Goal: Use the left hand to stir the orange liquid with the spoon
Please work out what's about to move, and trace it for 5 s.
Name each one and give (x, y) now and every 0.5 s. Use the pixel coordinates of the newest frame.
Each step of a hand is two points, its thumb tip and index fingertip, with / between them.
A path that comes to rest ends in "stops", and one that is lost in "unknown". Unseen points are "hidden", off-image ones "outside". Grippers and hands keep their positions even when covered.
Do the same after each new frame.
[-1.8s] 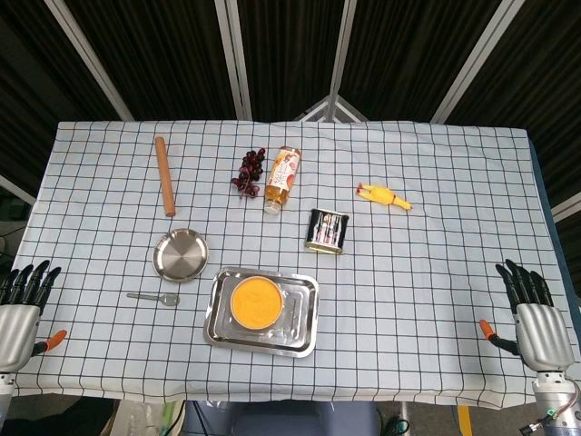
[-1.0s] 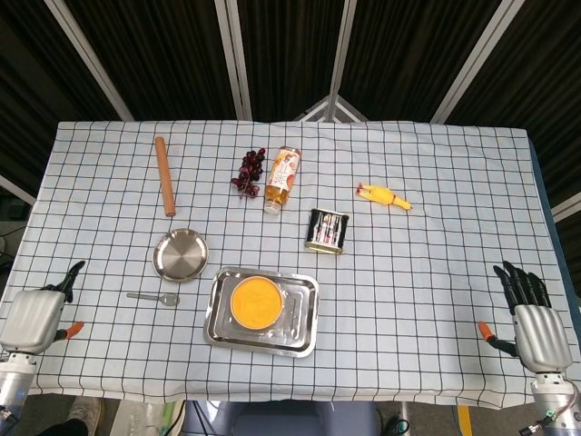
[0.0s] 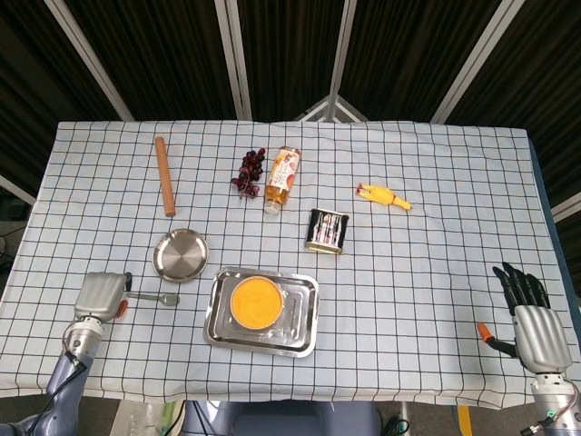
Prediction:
small translucent grey spoon: (154, 298) (154, 298) (154, 298) (154, 299) (154, 296) (169, 284) (212, 286) (233, 291) (241, 295) stops
left robot hand: (125, 302)/(128, 291) (135, 300)/(137, 292) (142, 301)/(143, 293) (142, 300)/(143, 294) (141, 296)/(142, 291) (154, 283)/(155, 278) (198, 285)/(200, 279) (219, 290)/(221, 283) (227, 293)/(229, 287) stops

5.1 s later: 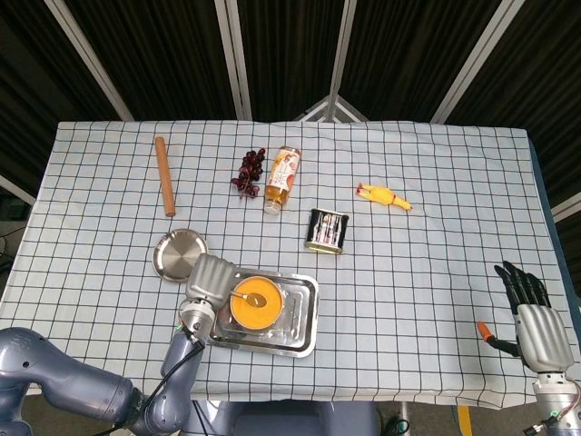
small translucent grey spoon: (241, 295) (241, 295) (241, 295) (241, 298) (238, 284) (236, 275) (245, 271) (249, 269) (259, 280) (261, 284) (253, 277)
left robot hand: (225, 292)/(227, 286) (227, 292)/(229, 287) (228, 293)/(230, 287) (229, 294)/(231, 289) (225, 277)/(230, 274) (225, 267)/(233, 265) (231, 262)/(241, 263) (240, 255)/(247, 259) (253, 266)/(260, 271) (257, 271)/(263, 275) (245, 263)/(253, 267)

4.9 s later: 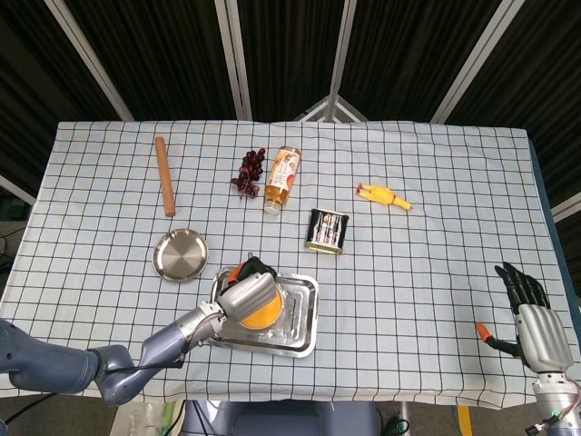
small translucent grey spoon: (253, 277) (253, 277) (254, 278) (260, 287) (258, 286) (262, 289) (262, 290) (254, 283) (257, 284) (256, 284) (250, 278)
left robot hand: (244, 263)/(252, 267) (246, 262)/(253, 267) (249, 263)/(255, 268) (256, 273)/(262, 277) (253, 273)/(260, 277) (257, 276)/(265, 280) (257, 277)/(264, 281) (246, 270)/(253, 273) (251, 272)/(258, 275) (249, 271)/(257, 275) (240, 264)/(248, 268)

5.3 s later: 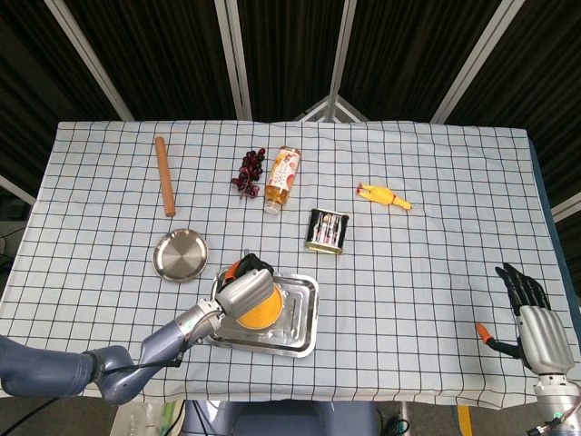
small translucent grey spoon: (251, 275) (253, 280) (257, 286) (255, 285) (253, 286) (254, 288) (250, 286) (247, 277) hidden (169, 254) (167, 254)
left robot hand: (241, 262)/(250, 265) (248, 265)/(254, 270) (254, 272)/(259, 276) (251, 270)/(258, 274) (250, 270)/(255, 274) (255, 271)/(259, 277) (247, 269)/(252, 274) (204, 250)/(211, 251) (160, 242)/(166, 239) (154, 250)/(158, 245) (153, 253)/(156, 248)

